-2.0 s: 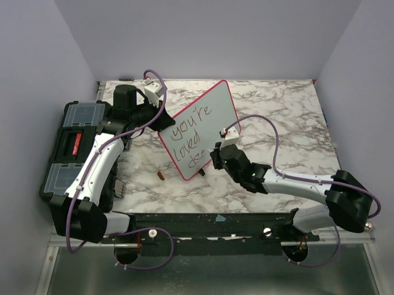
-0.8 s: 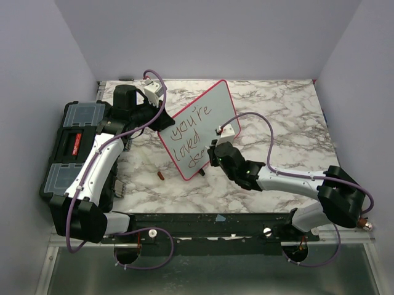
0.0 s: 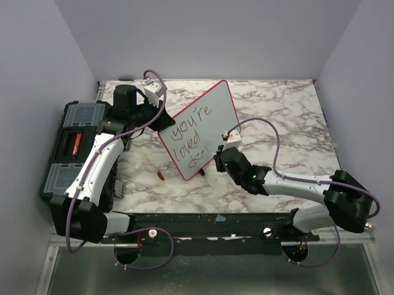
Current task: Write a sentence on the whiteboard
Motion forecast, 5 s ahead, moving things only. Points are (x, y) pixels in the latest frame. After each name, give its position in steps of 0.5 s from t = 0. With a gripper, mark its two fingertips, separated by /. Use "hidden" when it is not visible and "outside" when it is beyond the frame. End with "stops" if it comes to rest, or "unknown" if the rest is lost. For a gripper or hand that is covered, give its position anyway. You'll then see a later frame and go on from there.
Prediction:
white marker: (217, 157) (214, 154) (214, 153) (215, 151) (215, 150) (214, 151) (212, 151) (221, 148) (226, 146) (224, 146) (220, 146)
robot's right gripper: (215, 156)/(217, 156) (213, 153)/(214, 153) (210, 151)/(212, 151) (210, 150)/(211, 149) (213, 149)/(215, 149) (211, 150)/(213, 150) (210, 151)/(211, 150) (220, 147)/(222, 146) (226, 143)/(228, 142) (222, 144)/(223, 144) (219, 145)/(220, 145)

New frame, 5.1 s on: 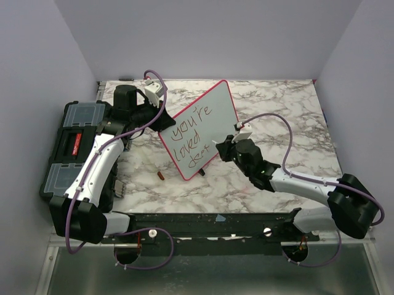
white marker: (220, 146) (216, 142) (218, 146) (221, 148) (223, 142) (224, 140) (224, 143) (224, 145) (224, 145) (225, 143) (226, 141)
robot's right gripper: (218, 144)/(219, 144) (214, 140)/(215, 140) (217, 147)/(218, 147) (219, 148)/(220, 148) (222, 139)/(223, 139) (224, 138)/(225, 138) (221, 138)/(222, 138) (222, 144)/(224, 144) (223, 142)/(224, 142) (223, 134)/(224, 134) (224, 138)/(225, 138)

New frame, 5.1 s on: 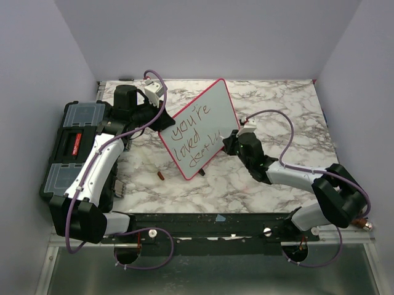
red-framed whiteboard: (201, 130) (201, 130) (201, 129) (201, 130) (201, 130) (200, 130) (199, 131) (197, 134) (197, 139) (207, 146) (223, 152)
white marker: (227, 141) (227, 148) (225, 149) (223, 148) (245, 141) (253, 140) (259, 141) (262, 142) (264, 143) (264, 144) (267, 145)
robot's left gripper: (174, 121)/(175, 121) (174, 121)/(175, 121) (174, 121)/(175, 121) (174, 121)/(175, 121) (175, 121)/(176, 121) (175, 123)/(175, 123) (172, 126)/(172, 126) (169, 131)/(170, 131) (166, 142)/(167, 142) (174, 153)/(175, 153) (195, 156)/(196, 156)
robot's right gripper: (224, 140)/(225, 140) (224, 146)/(225, 146) (222, 147)/(224, 147) (220, 147)/(221, 147) (246, 136)/(247, 136) (252, 138)/(253, 138) (259, 138)/(260, 138) (263, 139)/(265, 139) (264, 140)/(265, 140) (263, 142)/(264, 142) (267, 142)/(269, 142)

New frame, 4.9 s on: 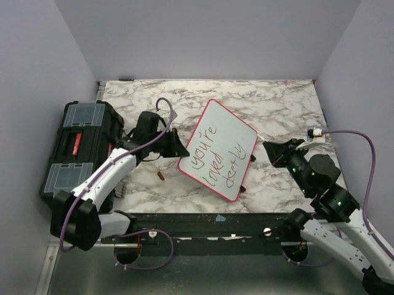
red-framed whiteboard: (220, 151) (233, 155) stops
white marker: (266, 144) (271, 146) (272, 146) (271, 146) (271, 146) (269, 146) (269, 146) (271, 146) (271, 147) (257, 142) (230, 135)
red-brown marker cap: (161, 176) (161, 176) (161, 176) (161, 176) (161, 176) (160, 176) (158, 177) (162, 175) (163, 165) (161, 154) (160, 143)
robot's left gripper: (187, 155)/(188, 155) (203, 157)/(205, 157) (199, 165)/(206, 165) (184, 155)/(203, 157) (145, 171)/(164, 163) (147, 180)/(161, 172) (154, 178)/(160, 174) (159, 174)/(160, 174) (162, 168)/(164, 167) (158, 152)/(160, 151) (155, 145)/(156, 144)
robot's right gripper: (266, 141)/(267, 141) (272, 144)/(273, 144) (272, 144)/(274, 144) (272, 144)/(274, 144) (270, 143)/(271, 143) (269, 144)/(271, 144) (268, 144)/(270, 144) (270, 144)/(271, 144) (272, 145)/(273, 145) (261, 141)/(262, 141) (231, 138)/(232, 137)

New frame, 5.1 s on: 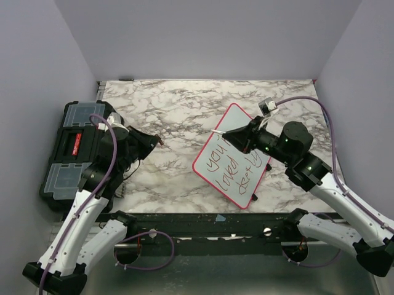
white marker: (225, 134) (214, 129) (202, 128) (195, 130) (192, 129) (191, 129) (190, 128) (188, 128) (186, 127) (184, 125) (182, 124)
red-brown marker cap: (160, 141) (169, 131) (173, 125) (173, 123) (172, 122) (171, 122) (171, 122) stops
robot's left gripper: (157, 139)/(158, 137) (167, 129)/(167, 128) (170, 124)/(170, 122) stops
robot's right gripper: (224, 134)/(225, 133) (214, 126)/(214, 125) (202, 129)/(203, 128) (194, 130)/(195, 129) (191, 129)/(192, 129) (190, 129)/(191, 128) (190, 128)/(191, 128) (189, 127)/(189, 127) (186, 125)/(187, 124) (183, 123)/(184, 122) (179, 125)/(180, 124)

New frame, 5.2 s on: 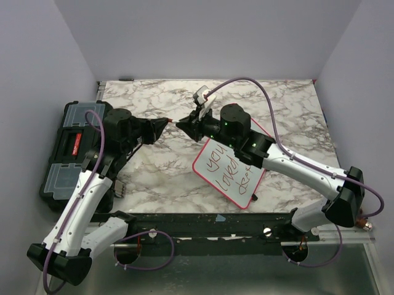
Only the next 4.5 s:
white marker: (181, 124) hidden (182, 135) (182, 132) (182, 128) (180, 129) (180, 130) (179, 130) (176, 133) (172, 140)
red-brown marker cap: (169, 120) hidden hidden (170, 128) (169, 125) (168, 128) hidden hidden hidden hidden
robot's left gripper: (167, 122)/(167, 120) (179, 121)/(179, 121) (172, 128)/(172, 113) (160, 135)/(161, 117) (167, 138)/(168, 127) (171, 135)/(172, 124) (174, 129)/(174, 125) (173, 128)/(173, 125) (173, 130)/(173, 127) (163, 131)/(163, 129)
robot's right gripper: (176, 124)/(177, 123) (171, 132)/(172, 131) (175, 136)/(176, 134) (180, 132)/(181, 130) (179, 128)/(180, 127) (178, 130)/(179, 128) (178, 132)/(179, 130) (177, 131)/(178, 130) (172, 146)/(185, 123) (190, 145)/(204, 123)

